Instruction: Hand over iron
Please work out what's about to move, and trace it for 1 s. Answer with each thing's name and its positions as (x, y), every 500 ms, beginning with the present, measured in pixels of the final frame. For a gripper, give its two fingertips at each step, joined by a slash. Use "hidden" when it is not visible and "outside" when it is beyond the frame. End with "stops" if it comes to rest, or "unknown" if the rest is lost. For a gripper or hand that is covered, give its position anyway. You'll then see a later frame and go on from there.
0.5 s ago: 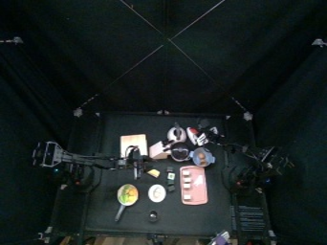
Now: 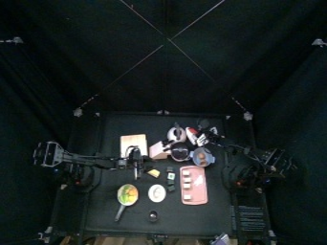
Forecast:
red and white toy iron: (192, 136) (190, 137) (185, 145)
left gripper: (156, 161)/(154, 167) (158, 160)/(155, 168) (163, 155)/(160, 170)
right gripper: (194, 136)/(196, 131) (192, 137)/(194, 132) (189, 145)/(191, 141)

